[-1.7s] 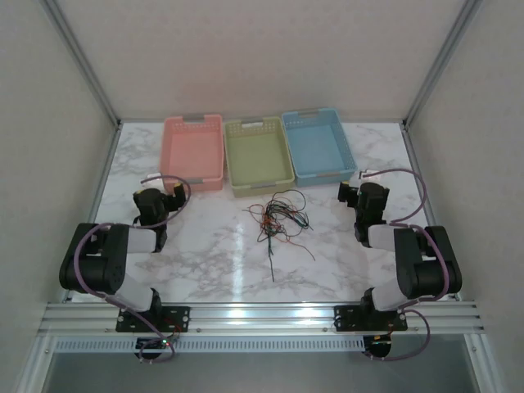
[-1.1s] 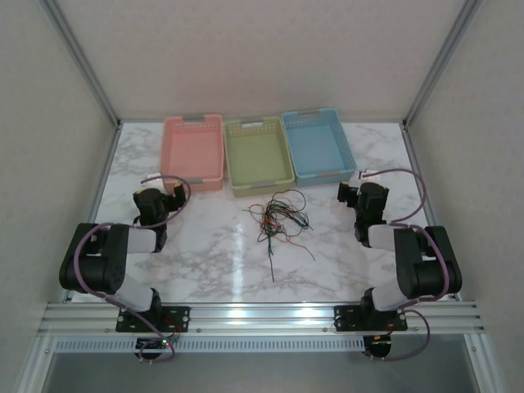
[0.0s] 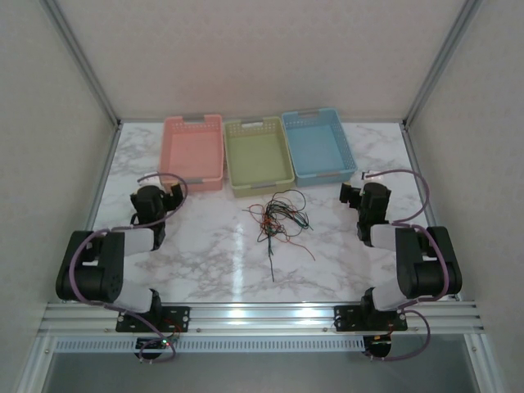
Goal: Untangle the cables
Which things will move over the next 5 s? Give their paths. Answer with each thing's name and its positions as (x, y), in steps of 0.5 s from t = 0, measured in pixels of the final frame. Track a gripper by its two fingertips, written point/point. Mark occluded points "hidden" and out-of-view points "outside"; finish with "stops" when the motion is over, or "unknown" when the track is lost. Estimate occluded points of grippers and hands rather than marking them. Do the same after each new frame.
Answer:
tangled cable bundle: (278, 219) (278, 219) (278, 219) (278, 219) (278, 220) (277, 219) (274, 211) (270, 201) (266, 203) (263, 204) (259, 204)
black cable: (287, 206) (287, 206) (287, 206) (287, 206) (286, 203) (281, 192) (272, 172) (267, 160) (263, 157) (261, 153) (271, 155)
dark green cable: (282, 218) (282, 218) (282, 218) (282, 218) (282, 218) (280, 217) (277, 208) (273, 198) (269, 200) (266, 201) (262, 201)
left gripper: (175, 185)/(133, 195) (181, 189)/(161, 197) (186, 192)/(188, 200) (189, 206)/(191, 214) (189, 208)/(192, 217) (190, 206)/(193, 215) (203, 204)/(205, 212) (233, 206)/(233, 214) (255, 208)/(255, 216) (259, 205)/(259, 212) (254, 206)/(254, 212)
right gripper: (346, 183)/(388, 191) (327, 192)/(349, 192) (309, 201)/(310, 194) (297, 201)/(298, 195) (296, 196)/(297, 192) (288, 183)/(288, 179) (280, 165)/(280, 161) (277, 155)/(277, 151) (273, 150)/(273, 147) (270, 146)/(271, 143) (283, 149)/(284, 146)

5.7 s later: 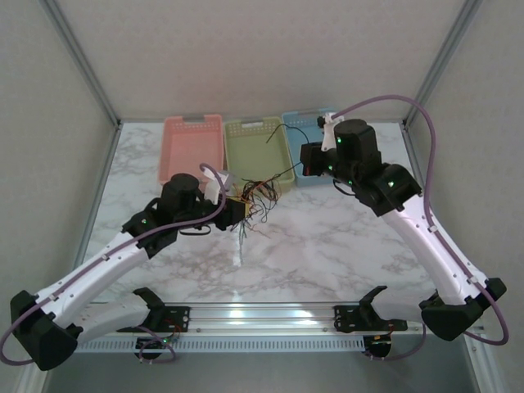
tangled cable bundle: (255, 202) (281, 204) (290, 210) (284, 214) (284, 213) (285, 214) (285, 213) (285, 212) (287, 209) (280, 202) (248, 207)
black cable: (285, 159) (293, 159) (289, 163) (276, 167) (272, 167) (272, 168) (274, 167) (278, 165) (284, 161) (311, 160) (319, 171)
dark green cable: (256, 201) (281, 201) (289, 207) (282, 211) (283, 211) (283, 211) (283, 210) (284, 209) (286, 206) (282, 198) (252, 203)
left gripper: (247, 208)/(247, 212) (250, 212)/(249, 218) (256, 214)/(255, 222) (268, 212)/(267, 221) (278, 209)/(277, 217) (284, 204)/(283, 212) (283, 203)/(283, 209) (280, 203)/(279, 209) (273, 206)/(273, 210) (229, 194)/(230, 198) (195, 194)/(196, 198)
right gripper: (301, 153)/(301, 150) (305, 153)/(305, 150) (297, 154)/(298, 151) (284, 156)/(285, 153) (281, 158)/(281, 155) (280, 158)/(281, 155) (282, 157)/(283, 154) (285, 156)/(286, 153) (292, 152)/(292, 149) (325, 150)/(326, 147) (340, 157)/(341, 154)

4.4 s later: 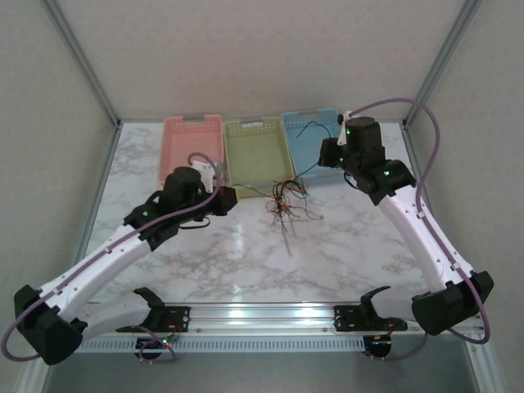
tangled cable bundle: (286, 201) (255, 205) (216, 218) (185, 232) (185, 237) (192, 233) stops
black cable: (309, 157) (316, 170) (331, 179) (338, 184) (324, 176) (316, 164) (317, 137) (320, 93) (314, 82) (303, 108) (306, 92)
dark green cable: (287, 197) (260, 201) (219, 214) (187, 228) (184, 236) (192, 233) stops
left gripper: (237, 194)/(237, 198) (200, 194)/(201, 198) (176, 193)/(177, 197) (160, 192)/(162, 195) (170, 192)/(172, 195) (177, 196)/(179, 199) (182, 202)/(184, 205) stops
right gripper: (322, 148)/(323, 145) (337, 156)/(339, 153) (349, 159)/(351, 156) (355, 162)/(357, 158) (344, 161)/(346, 158) (334, 152)/(336, 149) (332, 126)/(335, 122) (335, 85)/(338, 83) (327, 75)/(331, 74) (310, 100)/(313, 99) (314, 84)/(317, 83)

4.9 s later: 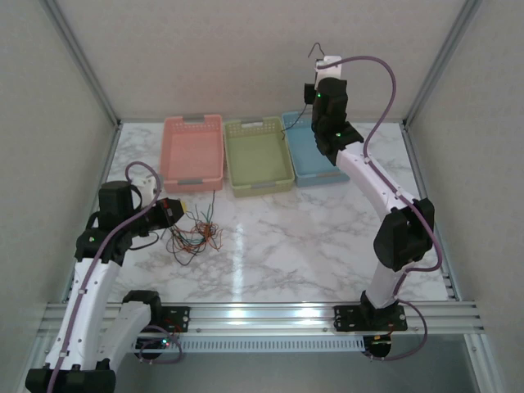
black cable: (306, 91) (305, 96) (311, 106) (322, 118) (333, 131) (322, 137) (327, 143) (329, 144) (322, 143) (337, 142) (332, 142)
right gripper: (314, 86)/(317, 85) (315, 76)/(319, 75) (326, 81)/(329, 81) (342, 96)/(346, 96) (359, 112)/(362, 112) (347, 118)/(350, 118) (359, 124)/(362, 124) (361, 122)/(365, 122) (352, 116)/(355, 116) (365, 114)/(368, 114) (348, 118)/(352, 118)

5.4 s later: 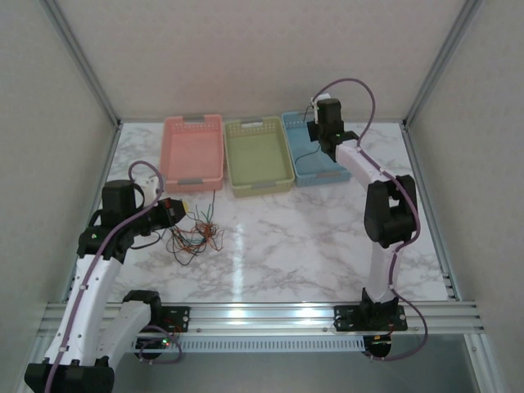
tangled cable bundle: (195, 235) (195, 235) (195, 235) (202, 236) (208, 230) (211, 219) (210, 221) (195, 203) (198, 207) (201, 210) (203, 210)
dark green cable: (194, 235) (194, 235) (194, 235) (201, 235) (208, 229) (211, 218) (211, 219) (197, 202) (201, 206) (205, 208) (207, 207)
left gripper: (186, 205)/(187, 209) (186, 205)/(187, 209) (186, 205)/(187, 209) (194, 197)/(195, 200) (197, 183)/(198, 187) (200, 170)/(201, 174) (193, 160)/(194, 164) (188, 151)/(189, 156) stops
right gripper: (313, 124)/(316, 123) (315, 136)/(318, 133) (322, 138)/(323, 131) (310, 160)/(313, 152) (281, 184)/(287, 173) (244, 207)/(252, 191) (207, 220)/(215, 202) (206, 219)/(213, 201) (213, 220)/(218, 206) (220, 220)/(223, 211) (219, 220)/(224, 209)

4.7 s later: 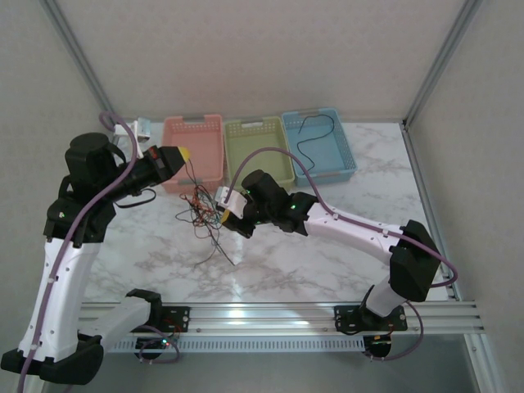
tangled cable bundle: (204, 212) (203, 209) (204, 210) (207, 210) (211, 212) (229, 200) (228, 195) (209, 198) (194, 199) (177, 211) (161, 224)
dark green cable: (207, 210) (207, 205) (210, 206) (212, 206) (218, 209) (243, 193) (265, 176) (274, 173) (280, 173) (281, 182) (281, 193)
left gripper: (187, 151)/(188, 156) (187, 151)/(188, 156) (187, 153)/(187, 157) (185, 154)/(187, 159) (181, 158)/(183, 162) (167, 166)/(168, 170) (143, 172)/(145, 176) (117, 178)/(119, 181) (99, 183)/(102, 186) (100, 182)/(102, 185) (112, 178)/(114, 181)
right gripper: (220, 220)/(224, 212) (219, 220)/(224, 206) (219, 214)/(226, 192) (224, 212)/(228, 200) (232, 205)/(234, 200) (276, 175)/(278, 172) (322, 154)/(325, 152) (346, 154)/(348, 153) (362, 158)/(364, 157) (370, 160)/(373, 158) (373, 160)/(375, 159)

